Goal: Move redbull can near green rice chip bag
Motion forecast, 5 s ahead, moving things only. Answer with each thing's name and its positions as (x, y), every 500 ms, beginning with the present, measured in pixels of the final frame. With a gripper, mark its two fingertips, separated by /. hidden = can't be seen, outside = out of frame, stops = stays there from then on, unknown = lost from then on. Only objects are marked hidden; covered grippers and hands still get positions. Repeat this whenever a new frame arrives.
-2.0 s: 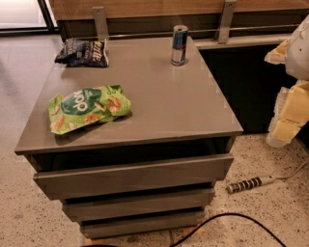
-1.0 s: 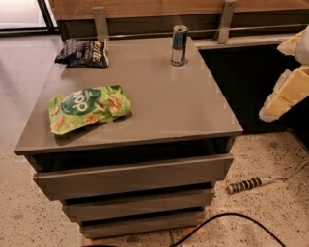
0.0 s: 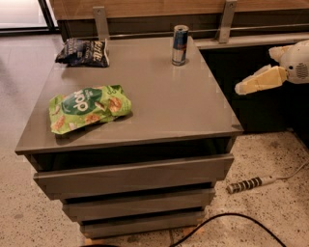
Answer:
robot gripper: (238, 89)/(270, 51) (230, 86)/(262, 54) (226, 84)/(259, 53) (213, 74)/(248, 45) (203, 65)/(239, 40) (193, 58)/(227, 36) (183, 55)/(217, 34) (174, 52)/(205, 31) (169, 48)/(192, 32) (168, 44)/(180, 34) (171, 43)/(177, 36)

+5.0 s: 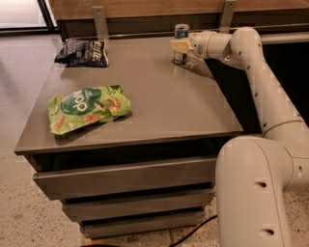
Red Bull can: (181, 44) (177, 43) (167, 46) (158, 55) (148, 66) (144, 70) (141, 75) (139, 75) (139, 75) (139, 78) (139, 78)
robot gripper: (171, 43)/(177, 36) (166, 42)/(172, 34) (156, 46)/(163, 37) (146, 54)/(153, 44) (135, 66)/(141, 55) (132, 70)/(138, 59) (128, 74)/(135, 63) (127, 75)/(133, 63) (126, 75)/(132, 63) (126, 85)/(134, 58) (136, 87)/(150, 54)

